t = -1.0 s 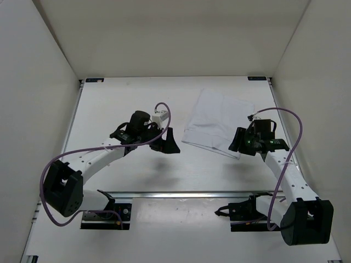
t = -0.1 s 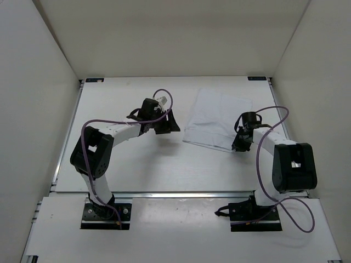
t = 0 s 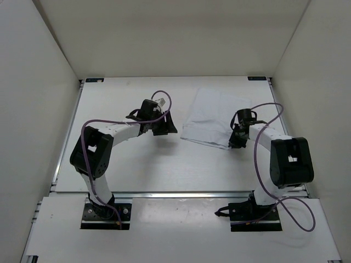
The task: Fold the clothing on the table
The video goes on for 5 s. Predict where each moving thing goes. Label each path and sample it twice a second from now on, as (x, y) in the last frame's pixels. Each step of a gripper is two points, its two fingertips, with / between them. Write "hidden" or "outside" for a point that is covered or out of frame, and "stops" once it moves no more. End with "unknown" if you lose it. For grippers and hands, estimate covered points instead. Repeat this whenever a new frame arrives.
white cloth garment: (215, 119) (206, 122) (196, 125) (189, 137) (184, 147) (189, 131) (188, 131) (184, 129) (179, 130) (177, 133) (175, 135)
left gripper: (177, 132)/(169, 112) (171, 137)/(166, 125) (165, 142)/(163, 137) (159, 160)/(158, 157) (151, 164)/(151, 161) (147, 118)/(152, 114) (158, 137)/(158, 134) (164, 144)/(163, 142) (166, 143)/(165, 140) (164, 143)/(164, 141) (158, 145)/(161, 141)
right gripper: (229, 146)/(231, 148) (216, 151)/(219, 153) (204, 157)/(206, 158) (208, 165)/(210, 166) (212, 160)/(215, 163) (217, 108)/(225, 112) (219, 126)/(223, 129) (209, 118)/(212, 121) (185, 122)/(188, 123) (166, 141)/(169, 142) (165, 145)/(167, 147)

